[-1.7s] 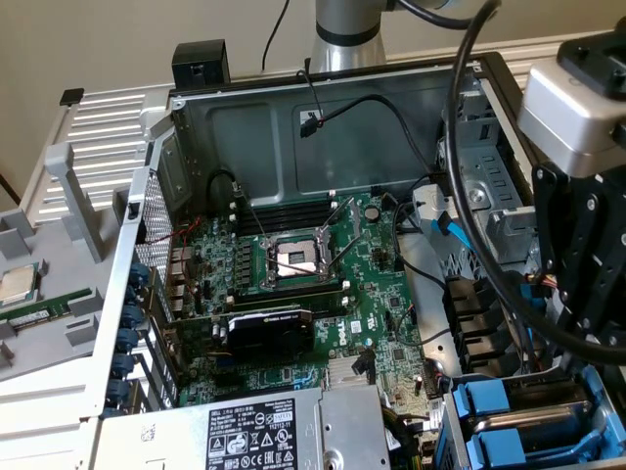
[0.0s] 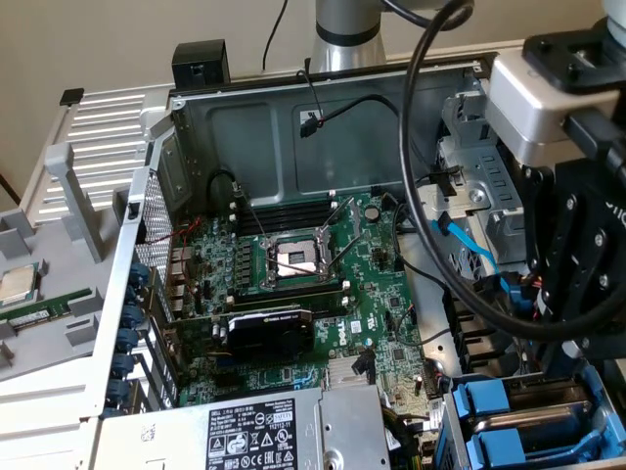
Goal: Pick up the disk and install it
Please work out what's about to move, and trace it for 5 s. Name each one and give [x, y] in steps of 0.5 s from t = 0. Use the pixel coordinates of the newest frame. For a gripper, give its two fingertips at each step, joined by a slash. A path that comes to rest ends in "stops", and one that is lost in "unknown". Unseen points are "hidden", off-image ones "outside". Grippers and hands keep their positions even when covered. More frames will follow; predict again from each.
black two-finger gripper: [541, 371]/[555, 382] [541, 371]/[554, 381] [540, 370]/[553, 380] [540, 369]/[553, 379] [540, 367]/[553, 377] [539, 363]/[551, 373] [538, 360]/[551, 369] [539, 358]/[552, 368] stops

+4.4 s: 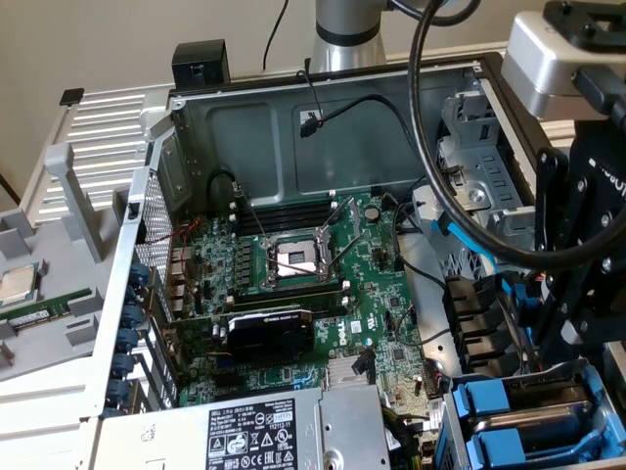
black two-finger gripper: [542, 354]/[555, 364] [542, 354]/[555, 364] [542, 354]/[555, 364] [543, 354]/[556, 364] [539, 352]/[552, 362] [540, 357]/[552, 367] [540, 362]/[553, 371] [541, 365]/[554, 375] [540, 368]/[553, 378] [540, 370]/[552, 380] [539, 373]/[551, 383]

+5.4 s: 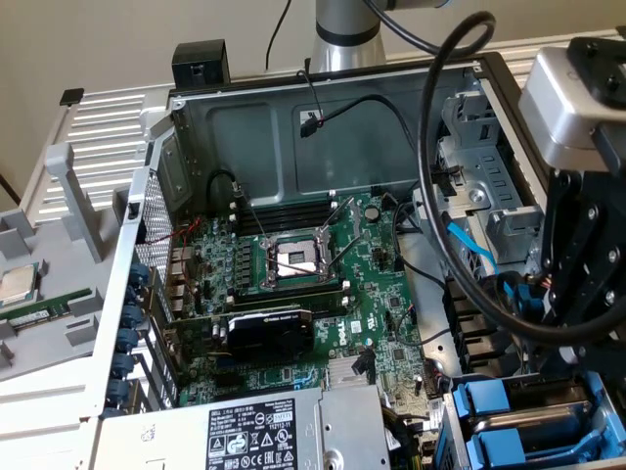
black two-finger gripper: [539, 375]/[551, 385] [539, 378]/[551, 388] [539, 379]/[550, 389] [538, 380]/[550, 390] [538, 381]/[550, 391] [537, 381]/[549, 391] [537, 382]/[549, 392] [536, 384]/[548, 393] [535, 385]/[547, 395] stops

